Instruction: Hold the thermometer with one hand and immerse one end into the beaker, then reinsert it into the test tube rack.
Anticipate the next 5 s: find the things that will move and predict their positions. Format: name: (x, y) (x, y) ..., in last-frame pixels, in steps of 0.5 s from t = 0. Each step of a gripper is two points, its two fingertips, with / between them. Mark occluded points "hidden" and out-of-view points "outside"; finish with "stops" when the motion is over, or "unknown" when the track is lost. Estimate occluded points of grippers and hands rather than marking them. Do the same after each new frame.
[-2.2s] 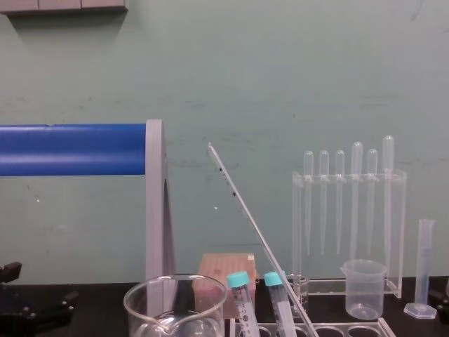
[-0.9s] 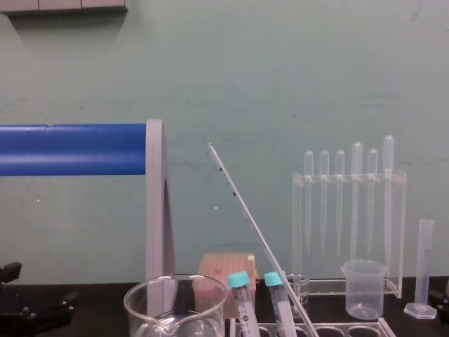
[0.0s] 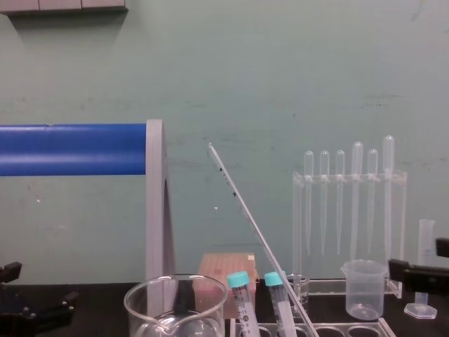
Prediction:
glass thermometer: (277, 265) (277, 265) (277, 265) (277, 265) (277, 265) (277, 265) (277, 265) (277, 257) (275, 211) (246, 127) (217, 43)
right gripper: (391, 270)/(438, 247) (311, 244)/(356, 223) (232, 225)/(279, 208) (215, 226)/(261, 206) (211, 230)/(256, 209) (218, 227)/(250, 212) (228, 223)/(243, 215) (236, 210)/(241, 207) (241, 166)/(246, 163) outside outside

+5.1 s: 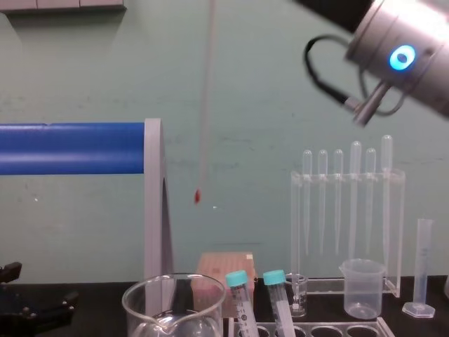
glass thermometer: (211, 27) (194, 95) (177, 163) (167, 209) (168, 222) (169, 225) (168, 228) (166, 231) stops
right gripper: outside outside outside (142, 151)/(149, 147) (143, 164)/(150, 161) (142, 168)/(149, 165) (140, 172)/(147, 168) (139, 174)/(146, 171) (138, 175)/(145, 171) (138, 176)/(145, 172) (138, 179)/(145, 175)

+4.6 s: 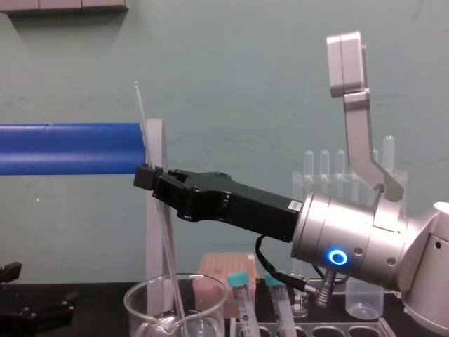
glass thermometer: (166, 232) (166, 235) (167, 235) (169, 235) (169, 235) (169, 230) (182, 169) (260, 42) (342, 149) (328, 175) (302, 218)
right gripper: (138, 176)/(145, 173) (138, 179)/(145, 176) (139, 180)/(146, 176) (140, 179)/(147, 176) (141, 178)/(148, 175) (141, 173)/(148, 170) (142, 148)/(149, 145) outside (318, 62)/(323, 61) (303, 106)/(310, 103) (273, 163)/(280, 159)

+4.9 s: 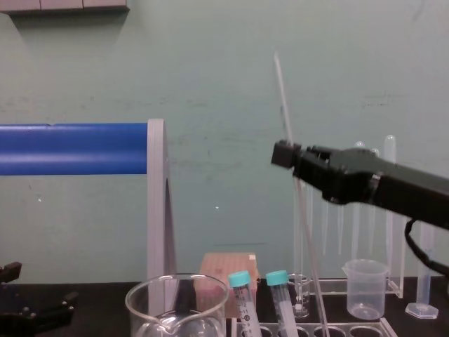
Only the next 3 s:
glass thermometer: (304, 211) (297, 249) (285, 258) (276, 265) stops
right gripper: (276, 154)/(282, 150) (264, 198)/(271, 194) (259, 204)/(270, 196) (254, 209)/(270, 197) (264, 223)/(288, 205) (351, 272)/(357, 260) (422, 312)/(412, 304)

